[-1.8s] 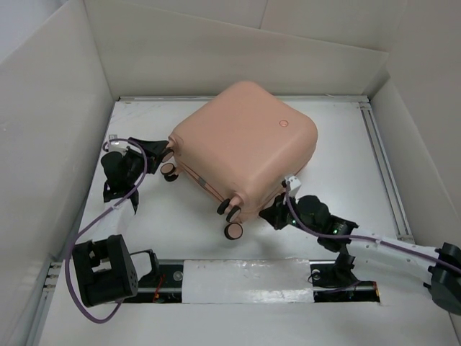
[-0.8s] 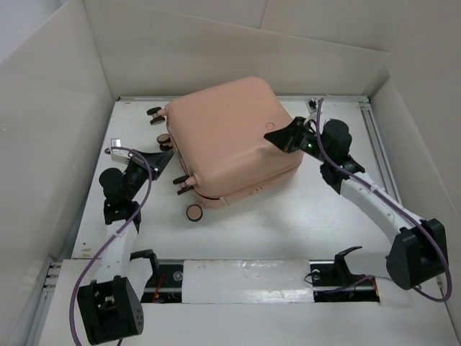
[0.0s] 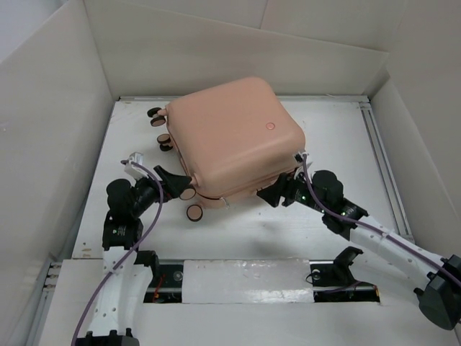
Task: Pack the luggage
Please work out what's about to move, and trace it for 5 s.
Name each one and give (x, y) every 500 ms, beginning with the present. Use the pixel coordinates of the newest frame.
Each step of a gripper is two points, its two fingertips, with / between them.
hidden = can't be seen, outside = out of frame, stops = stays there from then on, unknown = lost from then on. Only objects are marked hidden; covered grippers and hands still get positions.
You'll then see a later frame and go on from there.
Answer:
pink hard-shell suitcase: (230, 143) (230, 143) (231, 143) (230, 141) (223, 131) stops
robot's left gripper: (175, 182)/(190, 177) (182, 184)/(193, 181) (187, 186)/(196, 184) (186, 183)/(198, 184) (176, 172)/(189, 169) (174, 58)/(197, 50) (207, 161)/(230, 161) (185, 182)/(211, 179) (199, 191)/(230, 190) (197, 173)/(226, 170) (206, 170)/(225, 169)
robot's right gripper: (257, 192)/(267, 187) (249, 206)/(258, 200) (266, 179)/(279, 178) (279, 160)/(292, 163) (286, 134)/(301, 134) (278, 180)/(294, 176) (280, 190)/(296, 187) (279, 196)/(293, 192) (263, 209)/(274, 205) (260, 210)/(272, 204) (253, 212)/(266, 207)

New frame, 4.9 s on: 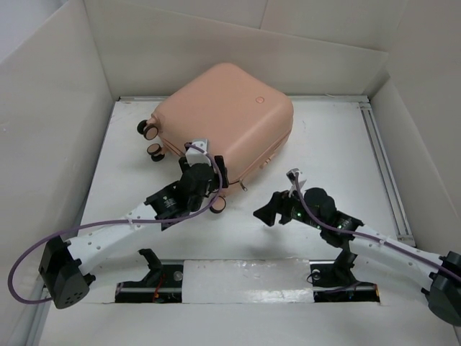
pink hard-shell suitcase: (220, 130) (225, 132) (229, 133) (230, 133) (230, 133) (229, 133) (233, 135) (240, 137) (247, 137) stops
robot's left gripper: (204, 169)/(225, 169) (213, 172)/(227, 172) (240, 176)/(256, 179) (236, 177)/(252, 180) (236, 177)/(252, 180) (233, 176)/(249, 180) (241, 175)/(257, 180) (247, 179)/(262, 183) (276, 167)/(296, 174) (183, 126)/(209, 117) (165, 167)/(186, 154)
robot's right gripper: (254, 212)/(266, 207) (253, 208)/(266, 202) (260, 189)/(275, 185) (259, 187)/(266, 184) (257, 185)/(259, 184) (253, 184)/(253, 184) (243, 196)/(243, 196) (225, 192)/(225, 192) (210, 210)/(218, 213) (210, 233)/(227, 232) (270, 184)/(286, 189)

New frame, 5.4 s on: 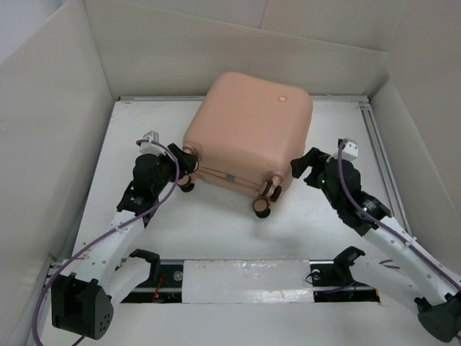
pink hard-shell suitcase: (248, 137) (246, 136) (243, 137) (243, 143) (243, 144) (245, 145) (250, 146) (254, 147) (255, 145) (256, 146) (257, 148)
robot's left gripper: (182, 163)/(196, 156) (190, 163)/(200, 159) (232, 186)/(246, 185) (219, 193)/(232, 192) (218, 193)/(231, 192) (219, 195)/(232, 194) (220, 195)/(232, 195) (231, 196)/(244, 197) (234, 190)/(247, 190) (241, 195)/(252, 195) (229, 166)/(251, 168)
robot's right gripper: (293, 161)/(312, 167) (301, 146)/(315, 152) (260, 122)/(270, 122) (299, 168)/(300, 167) (290, 185)/(295, 184) (286, 182)/(291, 181) (287, 180)/(287, 180) (270, 191)/(270, 191) (222, 204)/(222, 204) (199, 227)/(207, 224) (233, 242)/(243, 242)

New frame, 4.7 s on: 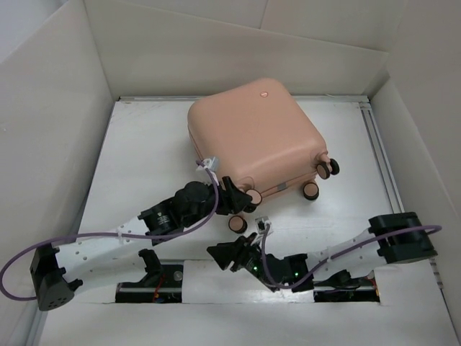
pink hard-shell suitcase: (257, 148) (257, 148) (257, 148) (257, 148) (257, 148) (252, 150) (245, 165) (239, 178) (238, 180) (227, 169) (220, 162)
robot's left gripper: (240, 195)/(251, 196) (207, 139)/(230, 134) (188, 137)/(209, 126) (176, 122)/(191, 106) (184, 107)/(196, 93) (192, 108)/(204, 97) (177, 125)/(186, 113) (155, 139)/(163, 136) (191, 188)/(193, 189) (196, 205)/(198, 206) (197, 201)/(200, 200)
robot's right gripper: (208, 246)/(217, 244) (254, 228)/(259, 228) (253, 219)/(265, 219) (355, 112)/(362, 117) (324, 126)/(330, 130) (319, 152)/(323, 157) (285, 126)/(290, 131) (264, 113)/(276, 116) (293, 194)/(293, 194) (274, 201)/(274, 201) (279, 166)/(280, 166)

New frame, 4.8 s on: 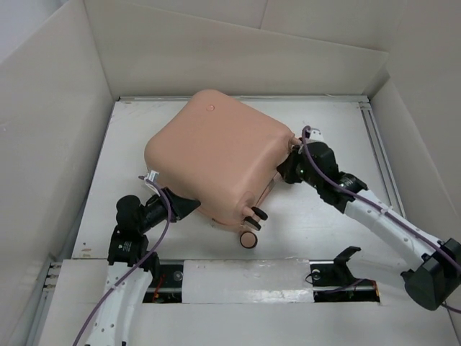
pink hard-shell suitcase: (220, 162) (220, 162) (219, 162) (218, 162) (218, 161) (220, 157) (222, 152) stops
robot's left gripper: (197, 202)/(199, 202) (193, 187)/(196, 187) (181, 150)/(186, 148) (222, 78)/(234, 77) (174, 156)/(183, 153) (186, 198)/(193, 194) (204, 203)/(211, 200) (213, 203)/(219, 201) (214, 202)/(220, 200) (216, 203)/(221, 202) (219, 203)/(221, 203)
robot's right gripper: (277, 167)/(277, 167) (264, 222)/(265, 222) (232, 246)/(232, 246) (241, 215)/(247, 210) (215, 251)/(222, 243) (227, 196)/(235, 192) (240, 235)/(241, 235) (242, 220)/(252, 217) (249, 213)/(257, 209) (245, 212)/(251, 208) (245, 212)/(245, 212)

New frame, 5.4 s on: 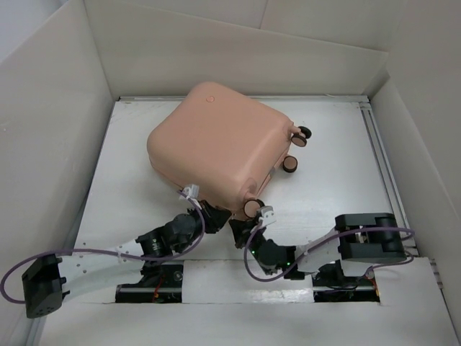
robot's left gripper: (228, 211)/(230, 211) (210, 206)/(215, 205) (210, 217)/(219, 216) (212, 221)/(222, 221) (218, 218)/(224, 219) (214, 214)/(225, 216) (219, 215)/(224, 216) (214, 213)/(215, 213) (203, 212)/(207, 210) (164, 177)/(180, 167) (127, 185)/(132, 176)
robot's right gripper: (228, 220)/(228, 220) (220, 222)/(220, 222) (199, 239)/(212, 231) (229, 228)/(243, 222) (240, 194)/(259, 188) (233, 202)/(248, 191) (231, 203)/(240, 195) (236, 201)/(245, 194) (257, 193)/(262, 190) (280, 169)/(302, 161) (367, 156)/(384, 167)

